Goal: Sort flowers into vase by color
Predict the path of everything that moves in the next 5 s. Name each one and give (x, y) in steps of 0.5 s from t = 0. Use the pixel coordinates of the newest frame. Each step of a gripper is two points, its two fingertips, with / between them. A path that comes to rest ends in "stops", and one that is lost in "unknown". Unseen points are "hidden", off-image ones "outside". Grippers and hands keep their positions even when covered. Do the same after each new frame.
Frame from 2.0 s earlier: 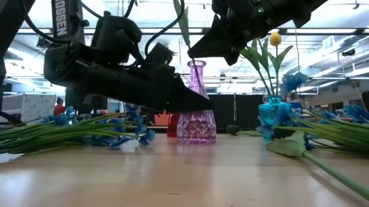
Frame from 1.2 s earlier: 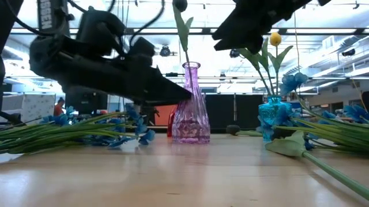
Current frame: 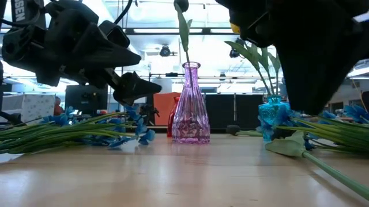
black tulip: (313, 159) (310, 161) (295, 163) (299, 162) (299, 162) (306, 163) (302, 159) (290, 102) (267, 45) (238, 11) (212, 1)
blue flower bunch: (332, 129) (332, 129) (332, 129) (332, 129) (332, 129) (332, 129) (330, 131) (314, 134) (295, 135) (291, 135) (291, 135)
robot's left gripper: (160, 89)/(140, 62) (159, 95)/(137, 70) (153, 106)/(130, 84) (153, 108)/(130, 86) (153, 108)/(130, 86) (152, 109)/(129, 88) (152, 107)/(126, 82) (143, 100)/(121, 74) (147, 97)/(133, 82) (168, 94)/(161, 78) (171, 91)/(166, 76)
robot's right gripper: (299, 109)/(312, 113) (309, 151)/(339, 152) (271, 129)/(303, 134) (274, 132)/(296, 134) (283, 142)/(301, 143) (288, 164)/(301, 164) (292, 157)/(293, 157) (276, 91)/(276, 91) (238, 30)/(239, 31) outside outside

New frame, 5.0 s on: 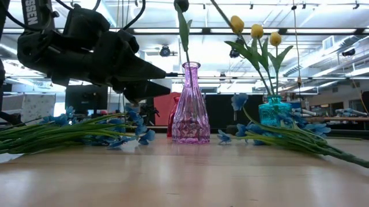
black tulip: (212, 1) (188, 12) (204, 8) (199, 9) (192, 21) (199, 56) (215, 131) stops
robot's left gripper: (171, 91)/(166, 76) (171, 91)/(166, 77) (171, 93)/(168, 79) (171, 93)/(169, 79) (171, 94)/(169, 81) (170, 98)/(167, 86) (166, 105)/(164, 95) (159, 93)/(155, 80) (159, 92)/(155, 79) stops
robot's right gripper: outside outside outside outside outside outside (204, 8)/(204, 8) (307, 66)/(307, 67) (335, 109)/(337, 110) (332, 123)/(338, 124) (325, 127)/(332, 128)

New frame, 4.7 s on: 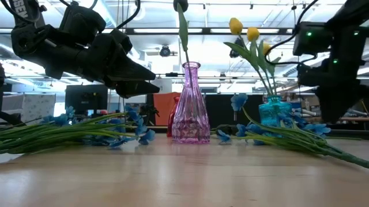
teal glass vase: (276, 119) (279, 119) (281, 119) (279, 119) (272, 119) (261, 119) (250, 119) (245, 119) (241, 120) stops
yellow tulip: (257, 70) (261, 73) (265, 75) (264, 75) (258, 74) (248, 74) (236, 76) (234, 77) (231, 79) stops
yellow tulip: (265, 75) (265, 71) (265, 68) (263, 68) (256, 69) (246, 70) (235, 72) (231, 72) (227, 73) stops
yellow tulip: (273, 82) (270, 71) (267, 62) (264, 62) (258, 62) (248, 62) (235, 65) (232, 65) (228, 66) stops
robot's left gripper: (160, 90)/(156, 78) (160, 91)/(155, 79) (160, 91)/(155, 79) (159, 93)/(154, 82) (158, 96)/(152, 87) (158, 96)/(153, 87) (158, 96)/(153, 88) stops
robot's right gripper: (324, 123)/(332, 124) (330, 127)/(334, 127) (315, 118)/(319, 121) (306, 110)/(311, 115) (285, 110)/(292, 117) (268, 113)/(275, 118) (255, 116)/(261, 120) (253, 124)/(259, 126) (273, 126)/(281, 124) (272, 137)/(278, 135) (278, 140)/(278, 140)

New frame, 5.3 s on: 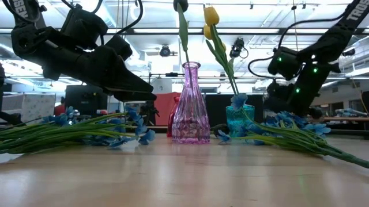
pink glass vase: (191, 107) (191, 107) (191, 107) (191, 107) (191, 107) (191, 107) (191, 107) (191, 107) (198, 107) (207, 107) (209, 107)
black tulip: (187, 62) (187, 62) (187, 62) (187, 62) (187, 62) (187, 62) (187, 62) (187, 62) (195, 62) (204, 63) (206, 63)
black tulip: (277, 132) (274, 89) (257, 33) (236, 3) (198, 3) (187, 9) (186, 22) (187, 40) (193, 46) (199, 53) (200, 53)
robot's left gripper: (157, 98)/(153, 90) (157, 98)/(153, 89) (157, 98)/(153, 88) (159, 92)/(156, 79) (164, 82)/(158, 65) (187, 91)/(186, 78) (206, 104)/(210, 97) (199, 108)/(203, 101) (199, 107)/(204, 101) (204, 107)/(209, 100) (220, 111)/(227, 106)
robot's right gripper: (278, 134)/(278, 134) (267, 81)/(267, 81) (244, 23)/(244, 23) outside outside outside outside outside (189, 25)/(189, 25) (194, 39)/(195, 39) (194, 37)/(195, 38)

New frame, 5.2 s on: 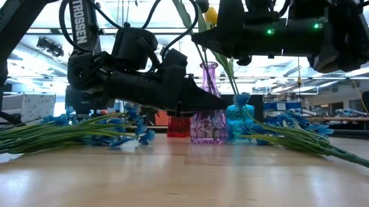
black tulip: (199, 52) (202, 52) (205, 52) (205, 56) (204, 58) stops
robot's left gripper: (220, 110)/(227, 106) (221, 111)/(225, 108) (221, 112)/(225, 110) (220, 113)/(225, 111) (220, 114)/(225, 112) (215, 112)/(221, 109) (182, 93)/(183, 87) (152, 98)/(151, 89) (158, 89)/(155, 77) (164, 58)/(161, 47) (156, 62)/(155, 57)
robot's right gripper: (194, 37)/(195, 38) (194, 38)/(195, 39) (202, 41)/(203, 41) (208, 55)/(209, 55) (221, 46)/(232, 47) (228, 43)/(242, 46) (242, 39)/(256, 43) (257, 15)/(269, 24) outside outside (261, 37)/(265, 46)

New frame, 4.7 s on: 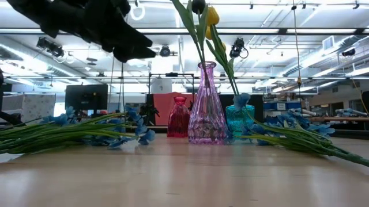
red glass vase: (179, 118) (179, 118) (179, 118) (179, 118) (180, 118) (179, 118) (176, 118) (170, 113) (161, 104) (151, 102) (145, 109)
robot's left gripper: (156, 55)/(152, 45) (159, 70)/(160, 67) (168, 99)/(168, 97) (177, 99)/(180, 98) (183, 105)/(188, 104) (185, 103)/(189, 102) (180, 106)/(183, 105) (172, 100)/(175, 98) (166, 86)/(168, 83) (154, 90)/(155, 86) (148, 94)/(147, 90)
robot's right gripper: outside (273, 54)/(276, 60) (286, 86)/(288, 88) (278, 76)/(280, 80) (267, 73)/(269, 77) (266, 72)/(267, 76) (266, 72)/(267, 76) (265, 71)/(267, 75) stops

